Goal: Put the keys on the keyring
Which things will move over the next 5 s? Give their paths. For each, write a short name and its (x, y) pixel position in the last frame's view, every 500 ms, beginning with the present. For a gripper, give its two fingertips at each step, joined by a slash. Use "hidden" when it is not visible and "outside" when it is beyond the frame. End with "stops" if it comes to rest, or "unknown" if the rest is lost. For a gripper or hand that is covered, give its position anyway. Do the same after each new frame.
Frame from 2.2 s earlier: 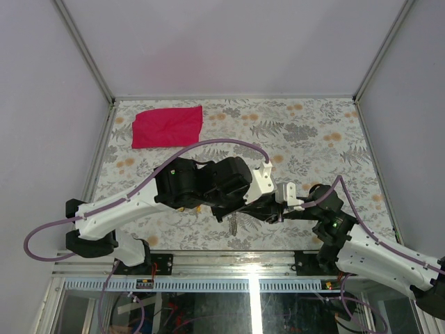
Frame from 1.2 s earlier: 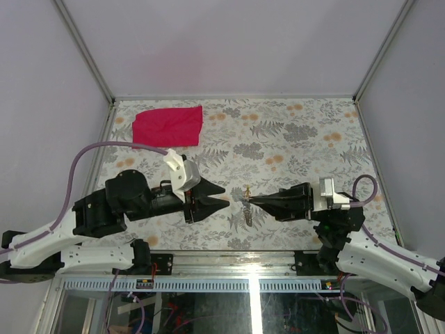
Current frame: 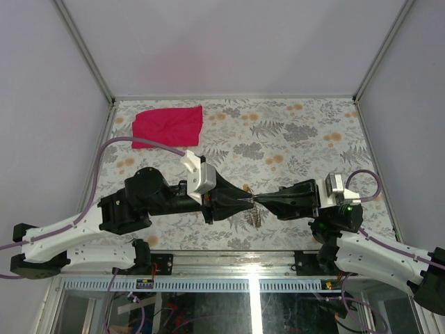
large metal keyring: (254, 207) (254, 208) (252, 208) (252, 212) (248, 217) (246, 218) (246, 217) (247, 216) (247, 213) (250, 207) (251, 208)
key with blue tag: hidden hidden (243, 208) hidden hidden hidden hidden (244, 211) (244, 207) (248, 202) (248, 201)
robot's left gripper: (254, 197)/(255, 204) (255, 201)/(255, 202) (254, 202)/(254, 203) (251, 206)/(251, 207) (246, 209)/(246, 209) (245, 210)/(245, 211) (244, 211)/(244, 211) (237, 201)/(239, 211) (235, 195)/(239, 208) (216, 180)/(224, 188) (193, 191)/(206, 192)
robot's right gripper: (256, 196)/(256, 196) (257, 196)/(257, 196) (259, 199)/(259, 197) (258, 202)/(259, 195) (252, 210)/(253, 202) (248, 210)/(248, 204) (246, 207)/(246, 207) (249, 207)/(249, 207) (251, 204)/(251, 204) (253, 197)/(253, 197) (251, 197)/(251, 197)

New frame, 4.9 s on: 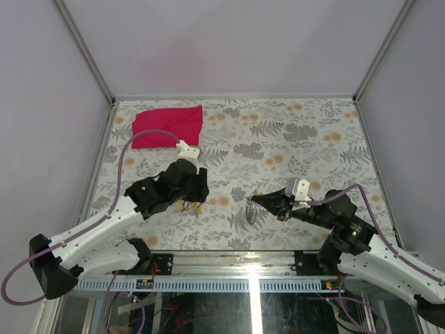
key with red tag: (202, 203) (202, 203) (202, 203) (203, 201) (204, 202) (203, 202) (206, 206) (215, 211) (227, 205) (234, 197) (232, 201)
key with blue tag: (248, 200) (249, 201) (250, 200) (248, 200) (249, 200) (250, 200) (251, 200) (253, 201) (253, 204) (249, 208) (242, 209)
robot's left gripper: (196, 188)/(208, 190) (189, 195)/(203, 195) (191, 200)/(202, 200) (188, 203)/(198, 203) (192, 205)/(198, 205) (195, 204)/(196, 204) (200, 201)/(200, 201) (218, 207)/(219, 207) (231, 198)/(232, 198) (237, 189)/(237, 190) (234, 195)/(234, 196)
robot's right gripper: (251, 197)/(251, 197) (251, 198)/(251, 198) (252, 197)/(252, 197) (252, 197)/(252, 197) (252, 197)/(252, 197) (252, 198)/(252, 198) (253, 198)/(253, 198) (255, 199)/(255, 199) (256, 202)/(256, 202) (253, 205)/(253, 205) (247, 206)/(247, 206)

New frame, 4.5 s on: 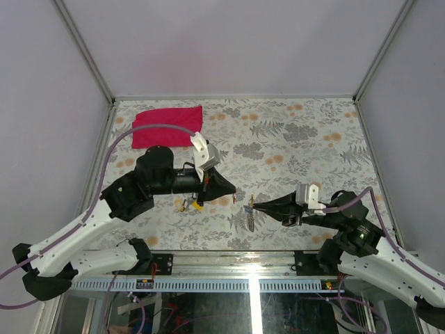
large metal keyring: (251, 214) (246, 214) (241, 214) (239, 213) (238, 212) (240, 210) (241, 207) (241, 207) (239, 204) (237, 200) (237, 199)
key with red tag: (234, 197) (232, 201) (230, 204) (230, 205) (231, 207) (231, 207) (232, 207) (231, 200) (230, 196) (229, 193) (227, 192)
key with blue tag: (248, 209) (242, 209) (237, 209) (235, 208) (235, 208) (236, 205) (237, 202) (237, 201) (236, 199) (235, 195) (234, 194)
robot's left gripper: (236, 189)/(237, 190) (234, 196)/(234, 196) (234, 198)/(234, 198) (234, 198)/(234, 199) (235, 200)/(235, 201) (235, 200)/(235, 200) (235, 200)/(235, 200) (233, 193)/(233, 194) (232, 183)/(232, 184) stops
robot's right gripper: (253, 205)/(253, 205) (247, 206)/(247, 206) (243, 203)/(243, 203) (240, 202)/(240, 202) (240, 201)/(240, 201) (241, 198)/(241, 198) (244, 194)/(244, 194) (244, 195)/(244, 195) (238, 190)/(238, 190) (239, 186)/(239, 186) (239, 184)/(239, 184)

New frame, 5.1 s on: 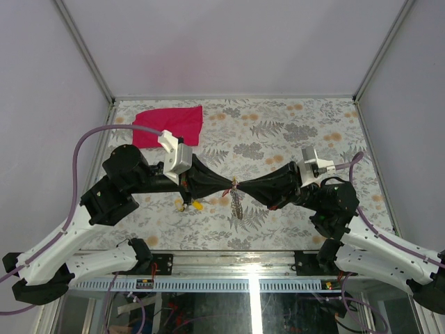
robot's left gripper: (233, 185)/(233, 185) (235, 184)/(235, 184) (235, 183)/(235, 184) (235, 185)/(235, 186) (231, 182)/(231, 182) (230, 176)/(230, 177) (233, 176)/(233, 176) (233, 177)/(233, 177) (233, 182)/(233, 183) (235, 185)/(235, 186) (235, 185)/(235, 186)
robot's right gripper: (239, 184)/(239, 184) (241, 180)/(241, 180) (243, 178)/(243, 178) (250, 171)/(250, 171) (245, 184)/(245, 184) (242, 188)/(242, 188) (241, 189)/(241, 189) (238, 194)/(238, 194) (241, 189)/(241, 189) (239, 185)/(239, 185) (242, 183)/(242, 183)

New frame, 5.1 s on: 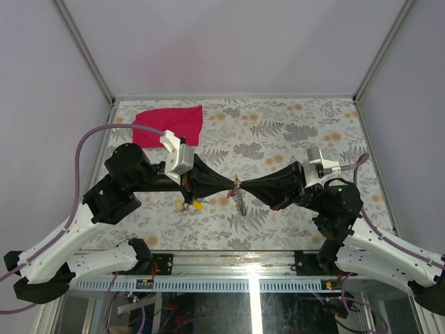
large metal keyring: (239, 196) (241, 198) (245, 193) (247, 189) (250, 184) (249, 189) (240, 201) (241, 197) (241, 194) (243, 199) (241, 202)
key with blue tag: (236, 192) (234, 194) (237, 192) (241, 183) (246, 177) (245, 181) (234, 192) (238, 192) (238, 189) (238, 194) (236, 194)
robot's right gripper: (242, 182)/(242, 182) (244, 180)/(244, 180) (245, 177)/(245, 177) (253, 169)/(253, 169) (255, 166)/(255, 166) (252, 171)/(252, 171) (242, 182)/(242, 182) (243, 180)/(243, 180) (246, 180)/(246, 180) (246, 184)/(246, 184) (242, 183)/(242, 183)

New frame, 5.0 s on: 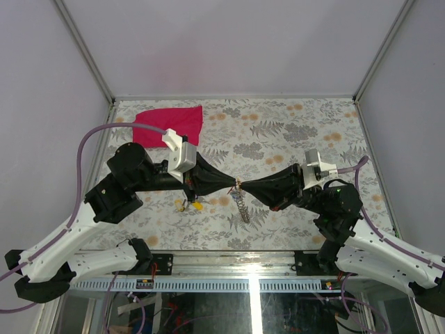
large metal keyring: (241, 202) (242, 200) (242, 193) (246, 194) (248, 190) (250, 187) (251, 190) (252, 191) stops
key with red tag: (232, 189) (233, 190) (236, 190) (238, 189) (240, 184) (242, 178) (243, 180) (243, 184) (242, 187) (241, 189) (239, 190)
key with blue tag: (236, 194) (237, 193) (239, 190) (242, 187) (245, 183) (248, 180) (249, 182) (249, 184) (249, 187) (248, 189) (246, 190)
robot's left gripper: (237, 181)/(237, 181) (237, 182)/(237, 182) (239, 182)/(239, 183) (239, 182)/(239, 182) (240, 181)/(240, 182) (239, 175)/(240, 184) (238, 167)/(240, 179) (233, 164)/(236, 180) (240, 169)/(241, 183) (246, 173)/(247, 182) (249, 177)/(249, 183)
robot's right gripper: (242, 183)/(242, 183) (243, 182)/(243, 182) (246, 178)/(246, 178) (249, 175)/(249, 175) (251, 174)/(251, 174) (255, 168)/(255, 168) (253, 170)/(253, 170) (260, 177)/(260, 177) (254, 181)/(254, 181) stops

